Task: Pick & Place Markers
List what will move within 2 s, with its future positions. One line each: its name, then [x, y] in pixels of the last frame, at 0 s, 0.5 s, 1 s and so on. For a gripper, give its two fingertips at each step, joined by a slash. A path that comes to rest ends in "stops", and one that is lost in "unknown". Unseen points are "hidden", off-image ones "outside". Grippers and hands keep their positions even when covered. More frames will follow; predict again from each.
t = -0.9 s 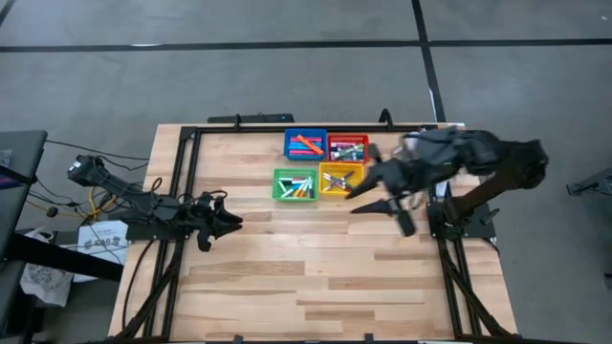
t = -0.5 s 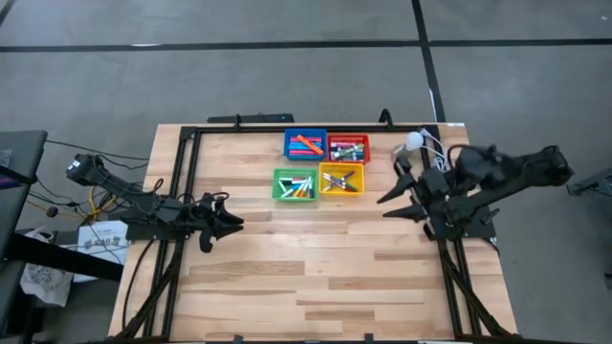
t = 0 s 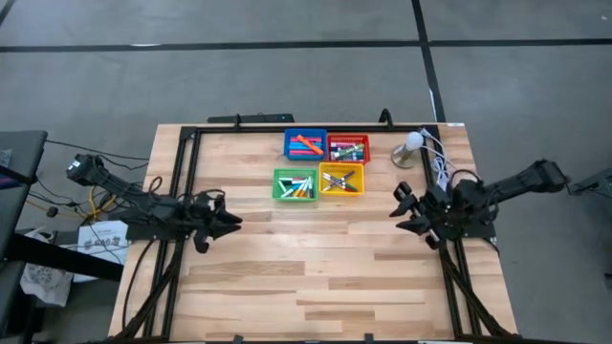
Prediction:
robot's left gripper: [243, 222]/[241, 228] [237, 220]/[234, 226] [238, 220]/[235, 226] [238, 220]/[235, 226] [223, 208]/[218, 214]
robot's right gripper: [394, 225]/[388, 217] [396, 232]/[391, 224] [390, 238]/[385, 231] stops

